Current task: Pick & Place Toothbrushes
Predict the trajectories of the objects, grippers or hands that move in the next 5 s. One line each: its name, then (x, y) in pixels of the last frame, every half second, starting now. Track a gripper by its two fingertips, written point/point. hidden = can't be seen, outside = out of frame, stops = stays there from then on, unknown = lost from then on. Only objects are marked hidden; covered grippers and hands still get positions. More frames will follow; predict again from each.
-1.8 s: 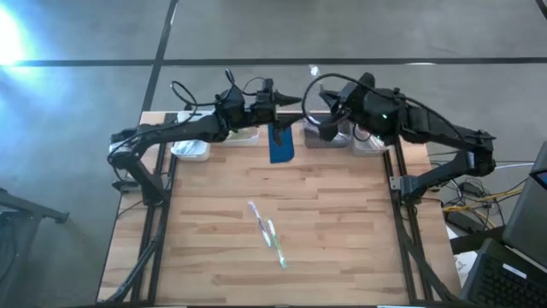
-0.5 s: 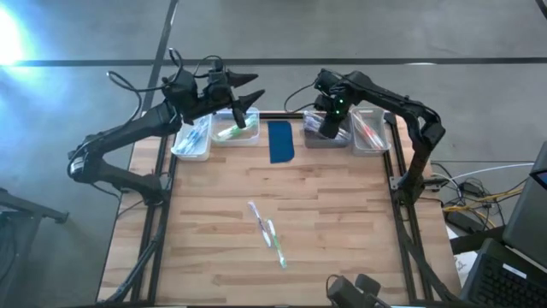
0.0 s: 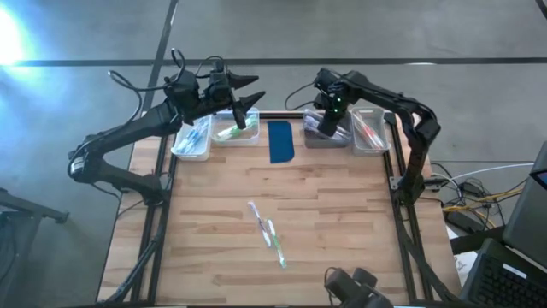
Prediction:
robot's left gripper: (257, 76)/(264, 90) (257, 76)/(264, 90) (257, 76)/(264, 90) (257, 76)/(264, 90) (258, 87)/(264, 101) (274, 140)/(273, 155) (284, 190)/(276, 201) (283, 208)/(275, 217) (282, 218)/(272, 226) (280, 223)/(271, 231) (279, 225)/(270, 233)
robot's right gripper: (328, 125)/(329, 124) (328, 128)/(328, 128) (329, 130)/(329, 130) (328, 131)/(331, 127) (330, 124)/(335, 117) (336, 114)/(341, 107) (341, 109)/(345, 103) stops

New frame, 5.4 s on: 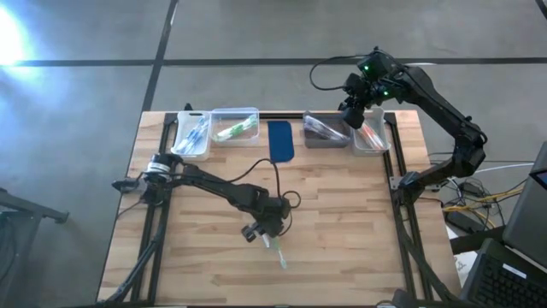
green wrapped toothbrush: (277, 245) (285, 243) (291, 215) (291, 180) (264, 114) (237, 114) (236, 120) (236, 125) stops
robot's left gripper: (276, 227)/(271, 232) (278, 228)/(277, 229) (289, 226)/(288, 227) (284, 179)/(284, 180) (255, 119)/(255, 120) (227, 116)/(228, 117) (226, 121)/(226, 122) (226, 129)/(226, 129) (226, 131)/(226, 131) (226, 125)/(228, 130) (224, 121)/(227, 128)

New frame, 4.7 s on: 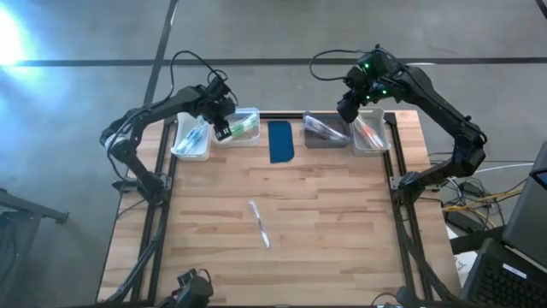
robot's left gripper: (224, 120)/(227, 127) (229, 133)/(231, 139) (219, 145)/(219, 152) (218, 145)/(218, 152) (225, 159)/(225, 165) (235, 171)/(235, 177) (247, 189)/(244, 196) (257, 195)/(251, 200) (257, 199)/(249, 206) (258, 202)/(249, 208) (257, 204)/(251, 208)

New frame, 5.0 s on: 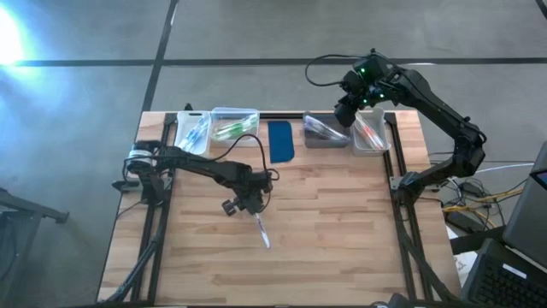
purple wrapped toothbrush: (261, 225) (263, 222) (271, 198) (286, 171) (301, 143) (303, 142) (303, 141) (309, 131) (321, 123) (327, 125) (327, 125)
robot's left gripper: (257, 204)/(251, 208) (254, 204)/(253, 205) (258, 182)/(257, 183) (276, 141)/(276, 142) (283, 117)/(283, 118) (284, 116)/(284, 117) (284, 115)/(283, 116) (284, 110)/(280, 119) (259, 116)/(260, 130) (270, 139)/(272, 150) (277, 140)/(280, 151)
robot's right gripper: (335, 107)/(337, 104) (333, 110)/(335, 107) (325, 139)/(326, 138) (311, 154)/(312, 151) (305, 151)/(305, 145) (304, 150)/(305, 145) (305, 148)/(305, 147) (307, 147)/(307, 146) (323, 130)/(324, 129) (334, 131)/(334, 130) (335, 129)/(336, 128)

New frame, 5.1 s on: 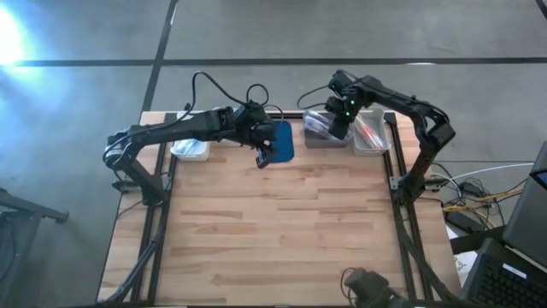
robot's left gripper: (276, 140)/(280, 150) (278, 137)/(281, 148) (278, 137)/(281, 148) (278, 137)/(281, 148) (279, 132)/(281, 144) (286, 120)/(286, 127) (241, 131)/(241, 131) (209, 142)/(209, 143) (207, 152)/(207, 153) (208, 156)/(209, 157) (215, 162)/(215, 163)
robot's right gripper: (335, 130)/(336, 128) (335, 131)/(336, 130) (334, 135)/(334, 134) (332, 134)/(335, 129) (325, 123)/(331, 116) (309, 107)/(310, 105) (321, 134)/(321, 134) (340, 146)/(340, 146) (341, 152)/(341, 152) (340, 161)/(340, 160) (338, 168)/(338, 168)

